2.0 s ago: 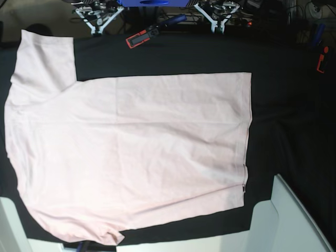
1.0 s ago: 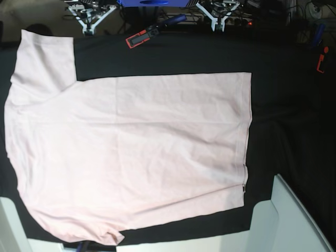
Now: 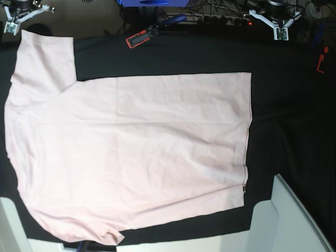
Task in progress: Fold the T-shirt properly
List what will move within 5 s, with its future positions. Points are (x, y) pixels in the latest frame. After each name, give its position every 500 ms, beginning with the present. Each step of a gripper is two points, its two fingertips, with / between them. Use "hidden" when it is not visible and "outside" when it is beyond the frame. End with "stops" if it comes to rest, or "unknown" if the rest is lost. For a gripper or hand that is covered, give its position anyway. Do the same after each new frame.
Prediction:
robot's left gripper: (274, 35)/(273, 35) (282, 67)/(282, 67) (282, 71)/(282, 71) (282, 72)/(282, 72) (282, 72)/(282, 72) (280, 67)/(280, 67) (276, 72)/(262, 76) (268, 68)/(254, 73) (248, 80)/(234, 83) (234, 81)/(234, 81) (233, 78)/(233, 78)
robot's right gripper: (29, 17)/(26, 16) (24, 66)/(21, 65) (22, 64)/(5, 57) (29, 56)/(16, 46) (29, 51)/(21, 45) (27, 47)/(26, 46) (20, 53)/(19, 53) (19, 53)/(19, 53) (24, 55)/(24, 55) (24, 56)/(23, 56) (8, 60)/(7, 60)

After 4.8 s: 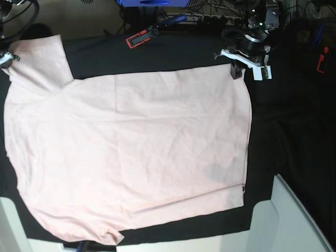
pale pink T-shirt: (119, 142) (122, 137) (123, 129) (124, 130) (123, 136) (122, 145) (123, 152) (122, 156) (123, 159) stops
robot's left gripper: (233, 74)/(232, 74) (249, 74)/(249, 74) (250, 68)/(249, 68) (251, 72)/(251, 72) (258, 88)/(257, 88) (251, 92)/(250, 92) (247, 104)/(246, 104) (244, 110)/(244, 110) (246, 114)/(245, 114) (256, 122)/(255, 122) (245, 130)/(244, 130)
robot's right gripper: (10, 62)/(9, 62) (8, 49)/(8, 49) (3, 35)/(2, 35) (5, 53)/(4, 53) (6, 71)/(5, 71) outside outside (4, 133)/(3, 133) (9, 143)/(8, 143) (17, 146)/(17, 146) (13, 155)/(12, 155)

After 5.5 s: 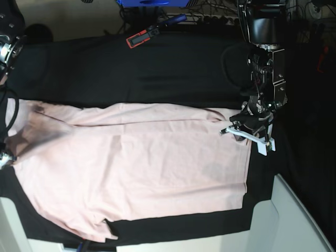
robot's left gripper: (236, 134)/(236, 134) (249, 133)/(249, 133) (256, 134)/(244, 140) (259, 98)/(246, 103) (259, 94)/(246, 99) (259, 92)/(246, 96) (265, 89)/(252, 94) (270, 86)/(257, 91) stops
robot's right gripper: (12, 159)/(11, 159) (13, 165)/(12, 164) (22, 174)/(7, 169) (5, 117)/outside (22, 115)/(18, 103) (20, 129)/(18, 116) (10, 117)/(11, 103) (16, 133)/(15, 118) (18, 135)/(18, 120) (26, 139)/(24, 125) (30, 141)/(28, 128)

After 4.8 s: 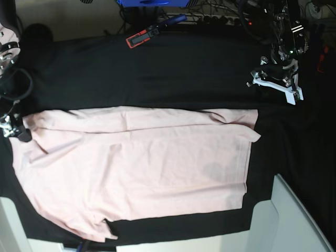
pale pink T-shirt: (124, 164) (125, 164) (125, 164) (125, 164) (125, 164) (125, 164) (124, 157) (121, 146) (119, 130) (121, 119) (122, 119)
robot's left gripper: (270, 86)/(257, 91) (269, 86)/(256, 92) (268, 97)/(249, 110) (261, 107)/(245, 121) (250, 111)/(234, 123) (242, 109)/(241, 110) (242, 103)/(241, 103) (249, 90)/(248, 91) (251, 74)/(251, 74) (261, 65)/(260, 66) (273, 55)/(260, 63)
robot's right gripper: (30, 139)/(27, 125) (31, 134)/(31, 133) (34, 132)/(33, 132) (33, 132)/(33, 131) (34, 130)/(34, 130) (34, 129)/(33, 128) (33, 117)/(33, 117) (20, 90)/(20, 89) (20, 72)/(20, 72) (20, 63)/(20, 62) (20, 65)/(18, 60)

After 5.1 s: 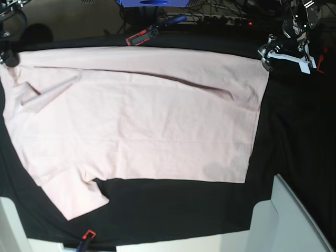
robot's left gripper: (282, 53)/(264, 65) (288, 56)/(269, 69) (287, 60)/(267, 72) (288, 63)/(268, 75) (289, 64)/(269, 76) (290, 64)/(269, 75) (289, 64)/(269, 75) (289, 64)/(269, 75) (289, 64)/(269, 75) (289, 61)/(269, 72) (289, 59)/(269, 70)
robot's right gripper: (17, 62)/(16, 56) (18, 52)/(16, 46) (18, 50)/(15, 38) outside (25, 67)/(10, 60) (46, 71)/(34, 62) (50, 69)/(46, 67) (49, 68)/(48, 68) (48, 83)/(47, 82) (67, 95)/(66, 95) (78, 112)/(77, 112)

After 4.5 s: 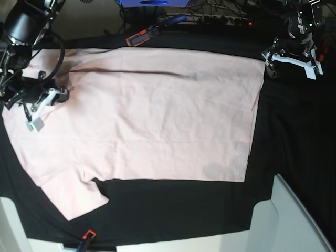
pale pink T-shirt: (121, 118) (121, 118) (121, 118) (121, 118) (121, 118) (121, 118) (121, 118) (121, 118) (121, 118) (125, 115) (127, 114)
robot's left gripper: (289, 61)/(269, 72) (289, 59)/(269, 70) (289, 59)/(269, 70) (289, 60)/(269, 71) (287, 84)/(264, 93) (277, 55)/(256, 64) (267, 52)/(247, 59) (265, 63)/(245, 71) (255, 61)/(250, 62) (256, 51)/(255, 51) (260, 45)/(259, 46)
robot's right gripper: (67, 95)/(66, 95) (78, 112)/(77, 112) (94, 119)/(91, 119) (75, 128)/(57, 124) (33, 86)/(15, 80) (30, 80)/(12, 74) (31, 80)/(13, 74) (31, 80)/(13, 74) (31, 80)/(13, 74) (41, 69)/(25, 62) (42, 70)/(26, 63)

